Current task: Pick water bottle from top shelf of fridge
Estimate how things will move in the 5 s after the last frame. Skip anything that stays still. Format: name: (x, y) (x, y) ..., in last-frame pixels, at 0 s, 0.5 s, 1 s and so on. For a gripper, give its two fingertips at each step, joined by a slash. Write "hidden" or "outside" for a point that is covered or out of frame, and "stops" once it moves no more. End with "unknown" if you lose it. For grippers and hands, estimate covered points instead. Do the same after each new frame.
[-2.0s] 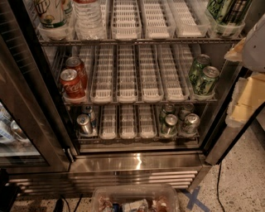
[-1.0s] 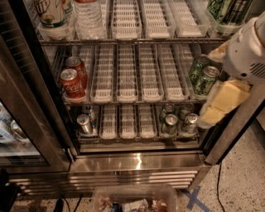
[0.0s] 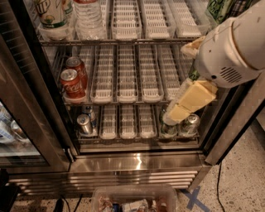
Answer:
robot gripper with yellow padded fingers: (165, 120)/(182, 49) (121, 114)/(150, 48) (93, 105)/(131, 44) (75, 96)/(118, 38) (56, 87)/(104, 33) (39, 74)/(98, 24) (36, 65)/(99, 17) (47, 60)/(114, 16) (59, 53)/(128, 18) (51, 42)/(123, 12) (51, 33)/(123, 4)

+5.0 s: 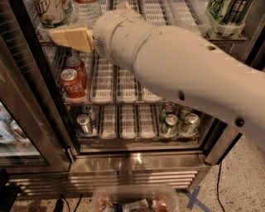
robot gripper with yellow padded fingers: (51, 33)/(123, 4) (55, 26)/(124, 0) (63, 20)/(122, 0) (64, 22)/(121, 1) (63, 21)/(115, 2) (62, 19)/(107, 3) (60, 15)/(103, 1) (60, 13)/(103, 0) (59, 12)/(104, 0) (62, 13)/(105, 0) (64, 13)/(105, 1)

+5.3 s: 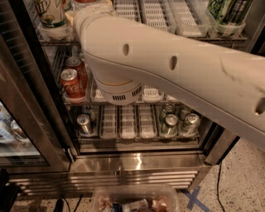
clear water bottle with red-edged label: (88, 4) (88, 4) (88, 4) (88, 4) (88, 3) (87, 1) hidden (93, 0) (91, 0) (90, 1) (94, 5)
robot gripper with yellow padded fingers: (66, 13)/(105, 1) (69, 13)/(104, 1) (71, 12)/(103, 1) (71, 12)/(103, 1) (71, 11)/(103, 0) (68, 4)/(101, 0) (68, 0)/(101, 0) (74, 0)/(105, 0) (74, 0)/(105, 0) (72, 2)/(104, 1) (74, 7)/(107, 5)

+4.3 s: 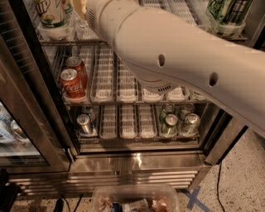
clear water bottle with red-edged label: (89, 0) (93, 4) (96, 7) (107, 12) (134, 19) (151, 27) (150, 34) (149, 40) (149, 46) (146, 48) (142, 49)
robot gripper with yellow padded fingers: (72, 0)/(104, 0) (73, 5)/(106, 4) (75, 10)/(108, 7) (86, 16)/(118, 13) (114, 26)/(142, 20) (132, 35)/(158, 29) (131, 42)/(157, 35) (132, 51)/(157, 42) (133, 57)/(157, 47) (131, 60)/(154, 49) (129, 62)/(150, 50)

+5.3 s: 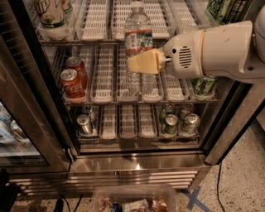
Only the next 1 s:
clear water bottle with red-edged label: (139, 50) (138, 58) (132, 82)
robot gripper with yellow padded fingers: (128, 63)/(147, 50) (128, 71)/(146, 58) (124, 91)/(140, 78)

